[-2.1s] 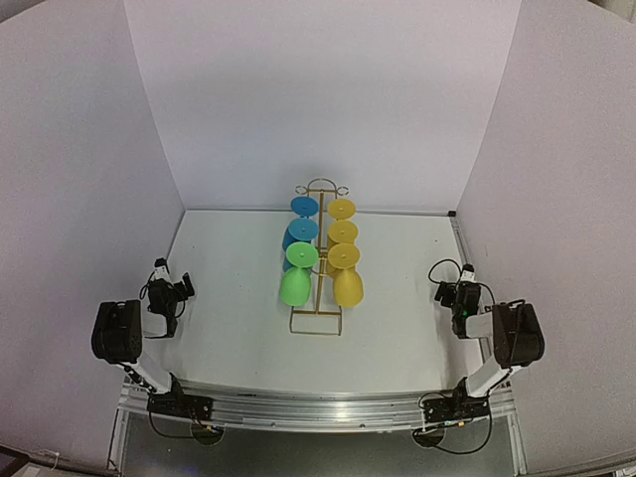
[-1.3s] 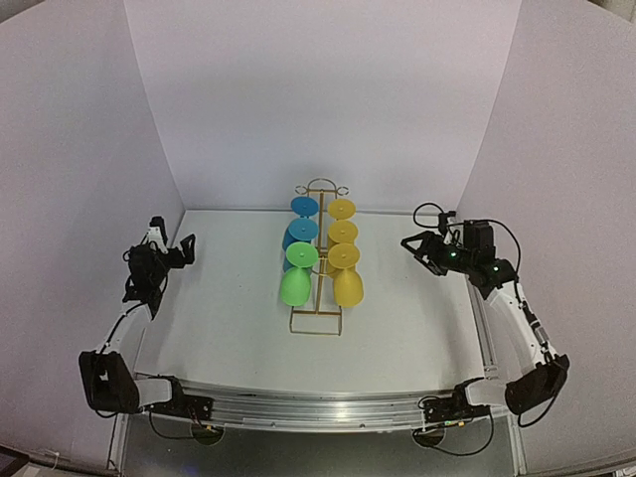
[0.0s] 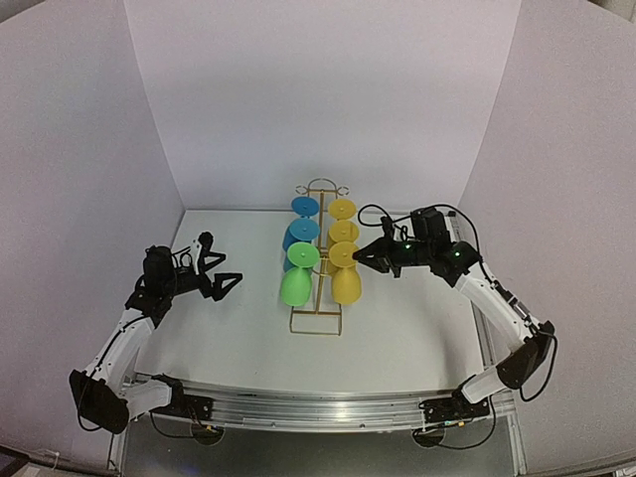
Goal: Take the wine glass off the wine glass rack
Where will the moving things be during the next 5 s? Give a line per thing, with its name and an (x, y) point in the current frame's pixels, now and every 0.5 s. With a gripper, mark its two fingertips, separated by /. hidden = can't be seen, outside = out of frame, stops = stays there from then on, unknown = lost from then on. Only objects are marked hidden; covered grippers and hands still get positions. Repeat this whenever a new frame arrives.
yellow wine glass: (345, 274) (350, 273) (358, 273) (370, 270) (392, 284) (398, 304) (395, 309) (388, 315) (389, 309) (380, 310) (369, 328)
left gripper: (226, 256)/(242, 276) (226, 258)/(242, 277) (228, 259)/(243, 279) (230, 260)/(243, 280) (242, 272)/(251, 293) (263, 288)/(267, 315) (319, 285)/(323, 313) (371, 300)/(376, 324) (379, 319)/(381, 323) (363, 332)/(364, 335) (341, 350)/(341, 353)
right gripper: (353, 254)/(353, 256) (355, 254)/(355, 256) (362, 255)/(362, 257) (374, 254)/(374, 256) (389, 273)/(389, 276) (393, 304)/(394, 307) (395, 312)/(395, 315) (393, 318)/(393, 321) (392, 318)/(393, 321) (398, 311)/(416, 299) (393, 313)/(408, 308)

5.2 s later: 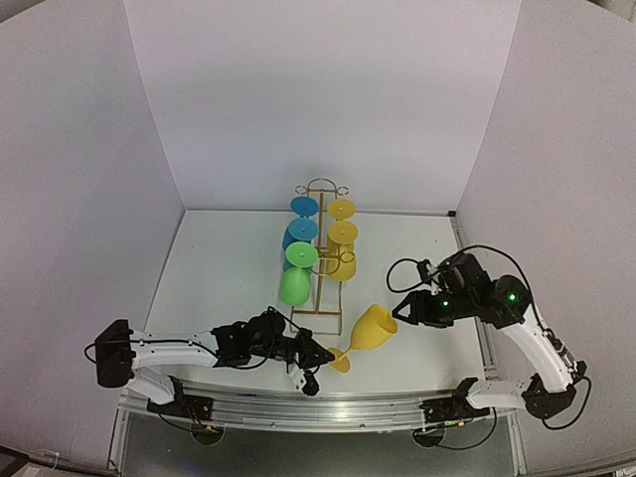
yellow wine glass: (366, 334) (375, 326) (398, 301) (433, 260) stops
left gripper: (334, 356)/(333, 359) (340, 347)/(334, 358) (340, 338)/(324, 363) (327, 332)/(312, 366) (317, 323)/(308, 358) (310, 315)/(306, 352) stops
right gripper: (392, 313)/(405, 311) (390, 315)/(400, 314) (411, 294)/(413, 296) (435, 254)/(437, 255) (433, 248)/(436, 249) (430, 246)/(436, 248) (425, 229)/(437, 235) (392, 216)/(403, 227) (353, 224)/(364, 235) (349, 229)/(353, 233) (351, 229)/(352, 231)

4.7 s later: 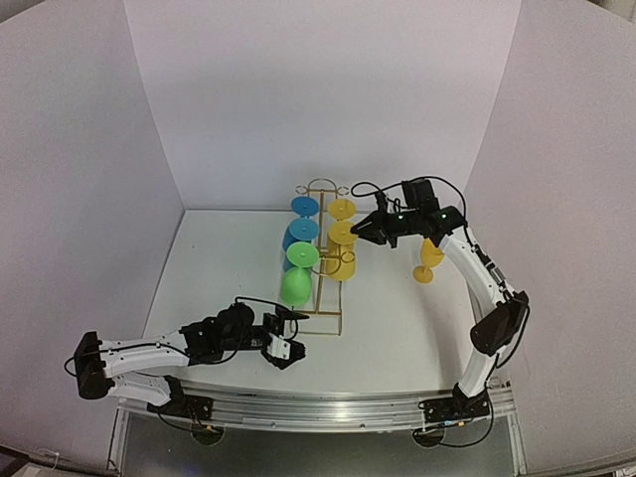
yellow wine glass: (342, 252) (348, 252) (353, 252) (362, 252) (377, 255) (390, 275) (395, 294) (395, 299) (394, 295) (391, 288) (387, 284)
left gripper: (309, 317)/(305, 356) (308, 318)/(304, 356) (308, 318)/(304, 357) (308, 318)/(304, 357) (307, 314)/(306, 354) (320, 300)/(322, 336) (362, 276)/(368, 301) (376, 272)/(383, 293) (369, 275)/(375, 297) (367, 280)/(373, 301) (370, 284)/(377, 300)
right gripper: (350, 230)/(351, 232) (352, 229)/(353, 231) (357, 229)/(357, 231) (366, 230)/(366, 232) (379, 235)/(380, 237) (392, 258)/(392, 260) (399, 282)/(399, 285) (399, 289)/(400, 292) (399, 285)/(400, 288) (398, 279)/(398, 283) (395, 276)/(395, 280)

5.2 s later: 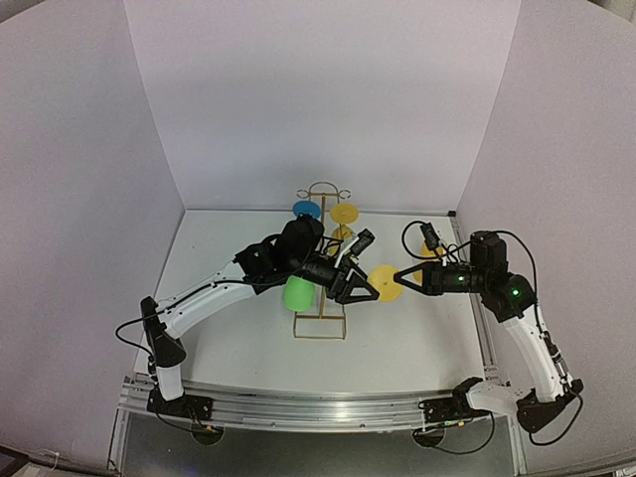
yellow wine glass: (385, 283) (385, 279) (386, 273) (382, 287) (373, 300) (373, 296) (377, 293) (389, 287) (419, 285) (432, 293) (438, 304)
left gripper: (373, 285)/(379, 297) (377, 291)/(377, 294) (372, 297)/(373, 301) (348, 319)/(346, 321) (337, 322)/(335, 325) (339, 316)/(338, 319) (342, 313)/(337, 322) (346, 308)/(328, 336) (333, 311)/(315, 342) (325, 311)/(308, 343) (321, 309)/(305, 343)
right gripper: (394, 275)/(394, 279) (392, 273)/(396, 276) (392, 269)/(404, 271) (400, 247)/(417, 255) (388, 263)/(402, 269) (384, 275)/(396, 280) (389, 279)/(395, 284) (405, 275)/(409, 280) (429, 272)/(432, 275) (439, 280)/(442, 282) (443, 293)/(447, 295)

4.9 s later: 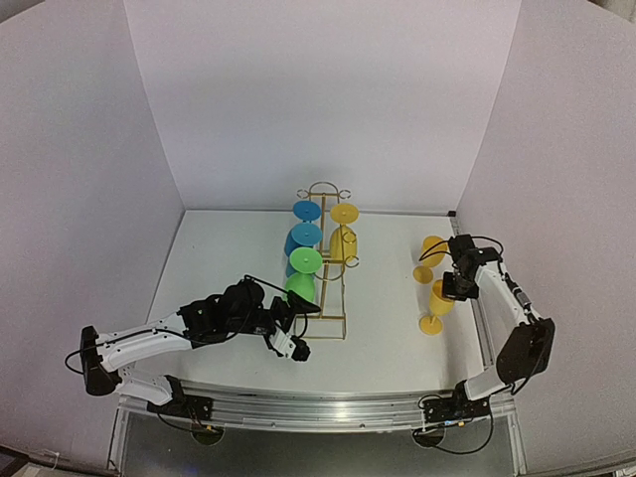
left gripper: (321, 309)/(305, 343) (321, 309)/(305, 343) (321, 309)/(305, 343) (314, 306)/(301, 341) (302, 302)/(294, 339) (299, 300)/(293, 339) stops
right gripper: (443, 292)/(446, 294) (442, 295)/(452, 299) (446, 289)/(460, 291) (426, 245)/(438, 251) (369, 207)/(382, 219) (349, 205)/(359, 216) (349, 207)/(351, 211) (350, 209)/(351, 211) (352, 212)/(353, 214) stops

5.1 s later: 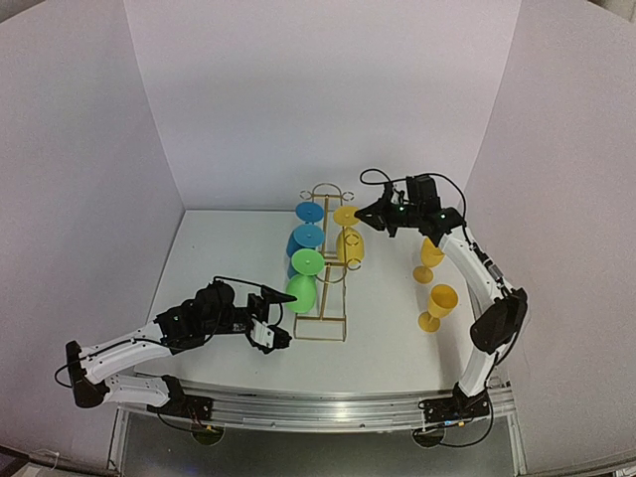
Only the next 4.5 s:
yellow wine glass: (349, 236) (353, 236) (358, 236) (365, 234) (383, 232) (408, 233) (414, 265) (416, 283) (413, 281) (409, 267)
left gripper: (297, 299)/(292, 338) (297, 299)/(292, 338) (297, 300)/(292, 339) (298, 300)/(292, 339) (299, 297)/(293, 338) (305, 289)/(300, 333) (341, 270)/(344, 306) (391, 274)/(400, 296) (404, 284)/(405, 292) (401, 289)/(401, 293)
right gripper: (354, 214)/(355, 216) (356, 213)/(357, 215) (362, 212)/(362, 214) (368, 212)/(368, 214) (385, 213)/(386, 215) (409, 220)/(410, 223) (418, 256)/(419, 259) (423, 276)/(424, 280) (420, 273)/(421, 277) (419, 270)/(425, 272)

